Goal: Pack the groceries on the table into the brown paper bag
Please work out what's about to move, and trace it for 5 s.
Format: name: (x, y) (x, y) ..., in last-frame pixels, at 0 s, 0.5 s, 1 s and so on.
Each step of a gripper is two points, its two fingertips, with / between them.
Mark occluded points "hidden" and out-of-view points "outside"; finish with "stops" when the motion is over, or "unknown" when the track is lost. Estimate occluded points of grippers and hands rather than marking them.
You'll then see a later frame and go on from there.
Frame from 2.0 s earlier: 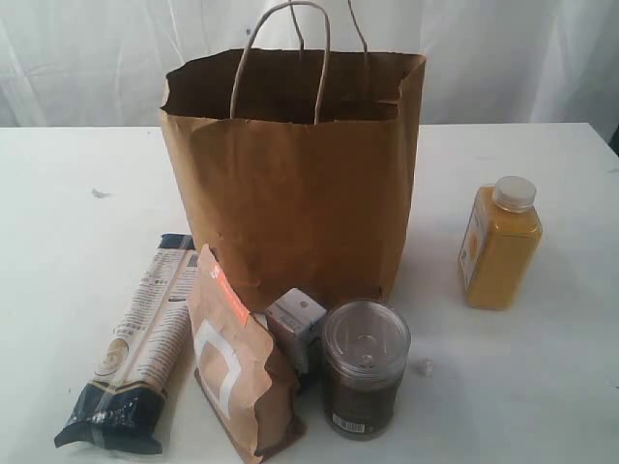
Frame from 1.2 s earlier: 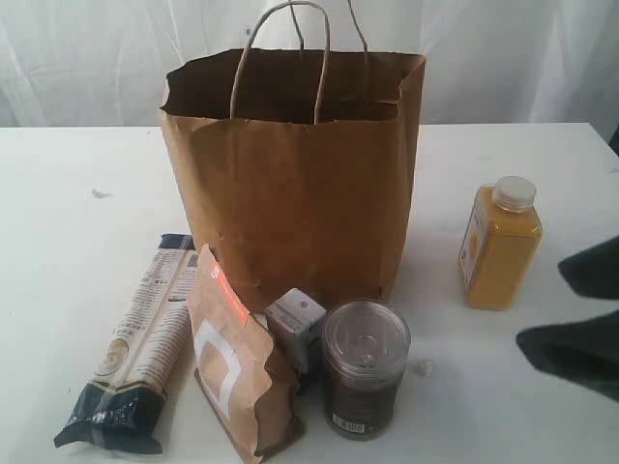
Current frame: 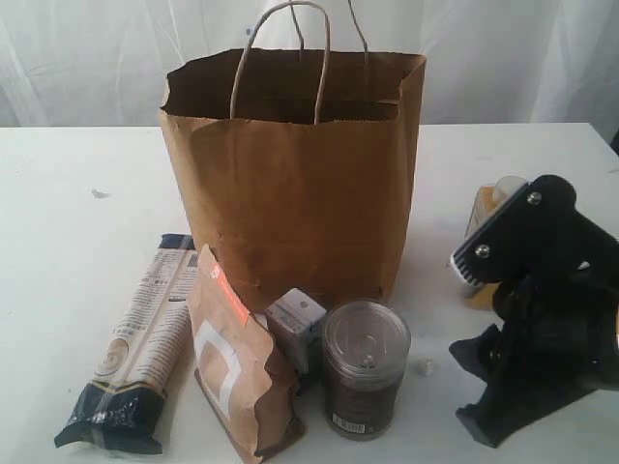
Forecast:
dark jar with pull-tab lid: (365, 369) (365, 369) (364, 369) (363, 367) (358, 362) (353, 354) stops
tiny white lump: (424, 366) (424, 366) hidden hidden hidden hidden hidden hidden (380, 72) hidden hidden
robot's right gripper: (457, 357)/(500, 312) (431, 375)/(463, 346) (418, 385)/(448, 358) (411, 389)/(440, 364) (409, 375)/(433, 356) (410, 374)/(422, 364) (430, 317)/(439, 310) (403, 74)/(412, 70) (349, 67)/(377, 56) (367, 21)/outside (490, 94)/(547, 59)

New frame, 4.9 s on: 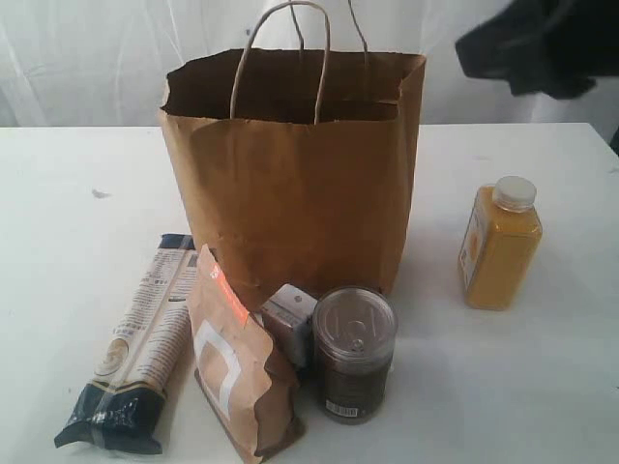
dark jar with pull-tab lid: (354, 354) (354, 354) (354, 354) (350, 354) (334, 356) (327, 353) stops
small white and blue carton: (291, 333) (291, 333) (291, 333) (290, 332) (284, 327) (280, 322) stops
robot's right gripper: (458, 58)/(515, 27) (522, 306)/(570, 265) (444, 363)/(475, 323) (404, 357)/(435, 324) (372, 376)/(401, 343) (365, 378)/(395, 347) (372, 373)/(385, 361) (382, 352)/(393, 341) (379, 16)/(394, 11) (332, 70)/(364, 61) outside

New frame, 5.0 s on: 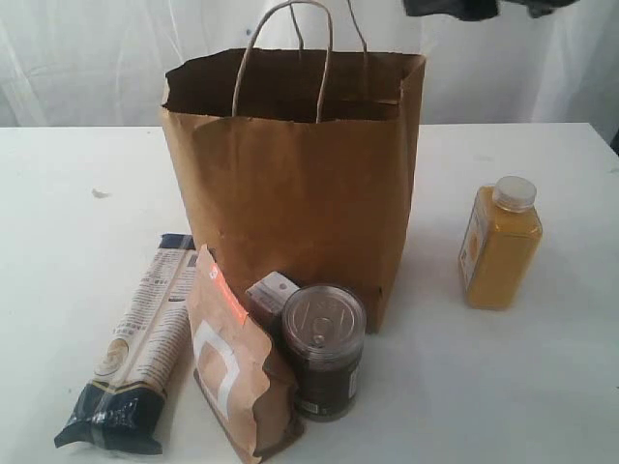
dark jar with pull-tab lid: (324, 351) (324, 351) (324, 351) (324, 351) (324, 351) (324, 351) (324, 351) (324, 351) (324, 353) (340, 309) (458, 87)
robot's right gripper: outside (594, 322)/outside (517, 373)/(580, 356) (449, 352)/(517, 304) (361, 340)/(410, 279) (314, 344)/(364, 285) (296, 353)/(356, 291) (287, 369)/(344, 305) (294, 367)/(340, 315) (313, 330)/(365, 269) (415, 61)/(506, 7)

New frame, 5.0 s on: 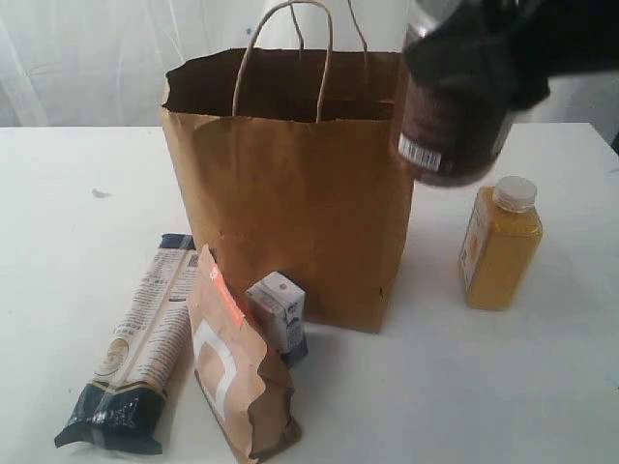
brown paper bag: (297, 180) (297, 180) (297, 180) (297, 182) (297, 183) (297, 184) (298, 185) (297, 189) (295, 195) (299, 189) (297, 190)
dark jar with pull-tab lid: (458, 87) (416, 8) (365, 23) (339, 44) (340, 77) (340, 111) (288, 128) hidden hidden hidden hidden
robot's right gripper: (415, 61)/(506, 7) outside outside (277, 13)/outside (279, 87)/(348, 58) (291, 101)/(359, 77) (223, 77)/(293, 67) (224, 109)/(290, 93) (225, 69)/(300, 52) (229, 74)/(317, 46) outside

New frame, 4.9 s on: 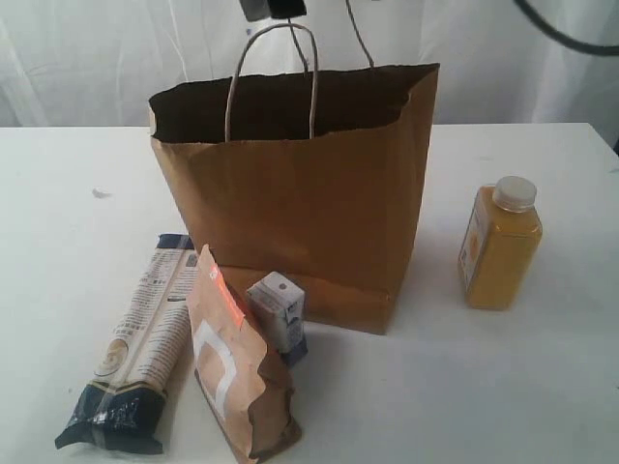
yellow bottle with white cap: (500, 246) (500, 246) (500, 246) (500, 246) (500, 246) (500, 246) (500, 246) (500, 246) (516, 216) (542, 167) (558, 72)
robot's right gripper: (246, 3)/outside outside (576, 184)/outside (513, 273)/(592, 261) (522, 236)/(602, 221) (523, 208)/(599, 198) (489, 206)/(583, 211) (462, 211)/(547, 209) (458, 230)/(534, 225) (480, 238)/(531, 232) (540, 31)/(610, 20)

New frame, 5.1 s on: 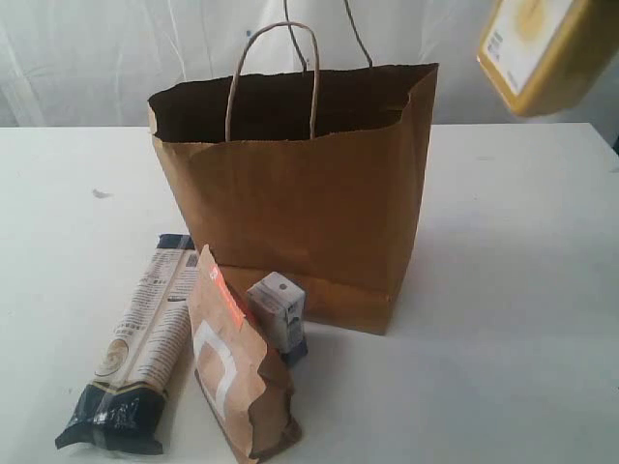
brown paper bag: (297, 190) (297, 190) (297, 190) (307, 192) (321, 194) (336, 196) (327, 194) stops
yellow bottle with white cap: (555, 27) (434, 21) (374, 29) (394, 86) (409, 99) (418, 98) (385, 114) (397, 119) (409, 125) stops
robot's right gripper: outside outside outside (342, 69)/(395, 48) (379, 85)/(432, 60) (375, 79)/(430, 56) (344, 103)/(392, 82) (363, 109)/(414, 88) (359, 97)/(435, 66) (385, 55)/(469, 21) (510, 44)/(590, 19)

